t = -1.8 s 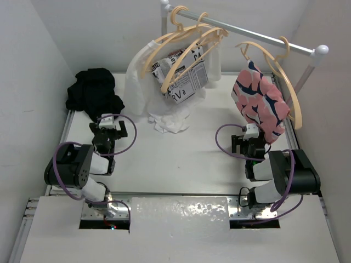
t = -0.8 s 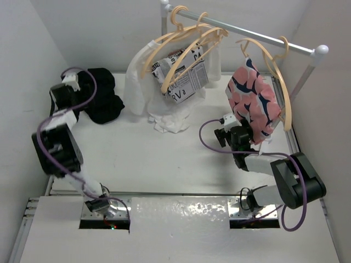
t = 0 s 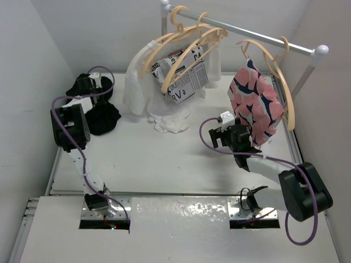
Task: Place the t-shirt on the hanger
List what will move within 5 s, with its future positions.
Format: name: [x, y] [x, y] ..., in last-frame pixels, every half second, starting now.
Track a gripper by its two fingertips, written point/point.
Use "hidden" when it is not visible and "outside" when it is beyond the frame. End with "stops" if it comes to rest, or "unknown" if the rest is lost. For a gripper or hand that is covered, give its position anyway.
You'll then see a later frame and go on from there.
black t-shirt: [94, 105] [96, 121] [119, 149] [151, 181] [151, 181] [153, 180] [161, 161] [157, 132] [155, 125] [155, 123] [156, 121]
robot's left gripper: [102, 100]/[104, 100] [73, 90]/[75, 90] [97, 100]/[116, 114] [102, 126]/[117, 137] [114, 149]/[125, 160] [118, 147]/[119, 148] [94, 86]/[98, 90] [88, 86]/[106, 99] [94, 99]/[109, 116] [117, 127]/[127, 145] [129, 124]/[140, 135]
robot's right gripper: [212, 136]/[229, 128] [207, 123]/[226, 112] [207, 120]/[224, 106] [181, 141]/[189, 130] [157, 155]/[164, 140] [159, 144]/[159, 143] [174, 114]/[174, 113] [138, 82]/[139, 81] [140, 93]/[140, 92] [137, 76]/[138, 76] [146, 76]/[146, 75]

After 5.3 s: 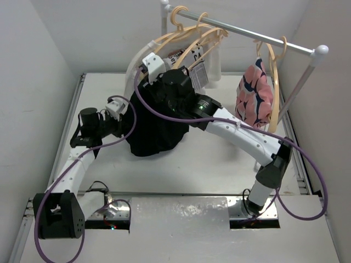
black t-shirt: [156, 121] [140, 127] [143, 152] [145, 162] stops
beige plastic hanger: [196, 54] [195, 53] [192, 51] [193, 49] stops
robot's left gripper: [129, 123]/[129, 124] [90, 94]/[92, 95] [109, 122]/[112, 126] [114, 126]/[119, 131] [134, 135]/[139, 141] [136, 140]/[137, 141] [135, 123]/[135, 123] [137, 123]/[138, 124] [137, 122]/[138, 123] [132, 125]/[139, 133] [136, 130]/[147, 139]
robot's right gripper: [150, 81]/[151, 81] [172, 119]/[173, 118] [181, 139]/[186, 133] [172, 147]/[174, 142] [154, 153]/[160, 146] [160, 151]/[160, 151] [166, 132]/[167, 132] [159, 135]/[168, 124] [146, 142]/[154, 130] [159, 127]/[159, 126] [159, 126]/[160, 126]

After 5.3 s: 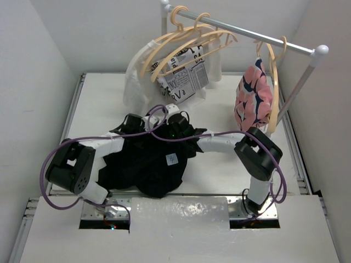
beige plastic hanger: [192, 48] [193, 50] [194, 50] [193, 50] [193, 50] [193, 49] [193, 49] [194, 49] [194, 48] [199, 45] [198, 47]
robot's left gripper: [141, 139]/[145, 142] [136, 126]/[137, 127] [138, 130]/[139, 131] [138, 129]/[139, 130] [137, 128]/[138, 130] [137, 128]/[139, 131] [134, 102]/[145, 120] [145, 65]/[157, 83] [166, 45]/[177, 61] [181, 58]/[187, 66] [182, 59]/[184, 62]
robot's right gripper: [164, 133]/[164, 133] [171, 130]/[171, 129] [173, 141]/[185, 127] [191, 79]/[206, 70] [189, 61]/[200, 46] [195, 65]/[207, 49] [203, 81]/[218, 67] [204, 101]/[220, 88] [204, 114]/[218, 103] [205, 119]/[219, 108] [206, 120]/[220, 108]

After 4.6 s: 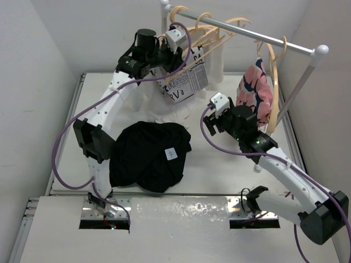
beige plastic hanger: [200, 44] [196, 49] [190, 59] [181, 88] [178, 117] [181, 128] [180, 136] [190, 138] [200, 134] [201, 136] [194, 141]
robot's left gripper: [183, 61]/[186, 64] [181, 57]/[184, 60] [172, 68]/[175, 70] [159, 99]/[160, 102] [154, 121]/[154, 125] [154, 131]/[154, 135] [156, 129]/[157, 134] [149, 108]/[158, 128] [131, 119]/[138, 123] [133, 121]/[141, 126] [137, 122]/[138, 122]
robot's right gripper: [205, 120]/[219, 108] [206, 120]/[220, 108] [208, 121]/[222, 109] [205, 125]/[217, 107] [199, 123]/[209, 100] [193, 130]/[195, 116] [192, 141]/[192, 138] [196, 142]/[197, 140] [203, 137]/[204, 135] [203, 139]/[205, 137] [199, 147]/[200, 145]

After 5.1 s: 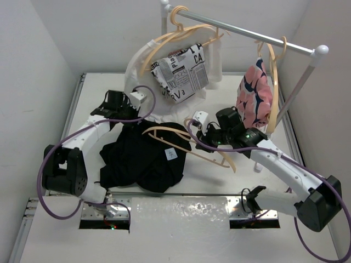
beige plastic hanger: [192, 142] [188, 135] [185, 138] [180, 143] [176, 145] [173, 150] [171, 150] [171, 149] [171, 146] [169, 141] [164, 129]
robot's left gripper: [137, 121]/[138, 121] [139, 121]/[140, 122] [143, 121]/[144, 122] [153, 119]/[153, 121] [167, 125]/[166, 129] [153, 112]/[158, 132] [139, 128]/[142, 146] [144, 134]/[144, 146] [155, 139]/[155, 146] [157, 142]/[157, 144] [151, 133]/[152, 135]
robot's right gripper: [196, 146]/[197, 144] [193, 136]/[194, 134] [190, 142]/[191, 139] [187, 145]/[187, 143] [180, 145]/[180, 143] [177, 154]/[178, 152] [176, 154]/[176, 152] [175, 153]/[176, 151] [173, 149]/[173, 147] [173, 146]/[173, 144] [171, 134]/[182, 116]

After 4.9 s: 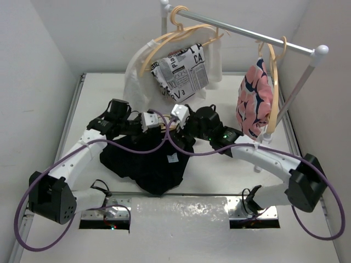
beige plastic hanger: [165, 129] [159, 126] [156, 123] [155, 124] [152, 128] [150, 130] [149, 131] [151, 132] [152, 132] [154, 131] [155, 130]
robot's left gripper: [152, 133]/[153, 136] [150, 129]/[152, 131] [150, 128]/[152, 130] [140, 128]/[142, 130] [137, 136]/[138, 139] [132, 137]/[133, 140] [132, 136]/[132, 139] [131, 132]/[131, 134] [137, 135]/[138, 138] [138, 136]/[139, 138] [146, 137]/[147, 140]
robot's right gripper: [169, 138]/[179, 119] [182, 130]/[187, 127] [168, 139]/[177, 135] [184, 137]/[184, 137] [193, 129]/[193, 129] [193, 124]/[193, 124] [193, 123]/[193, 123] [195, 125]/[195, 124] [198, 127]/[198, 126] [194, 129]/[195, 128] [190, 132]/[190, 131]

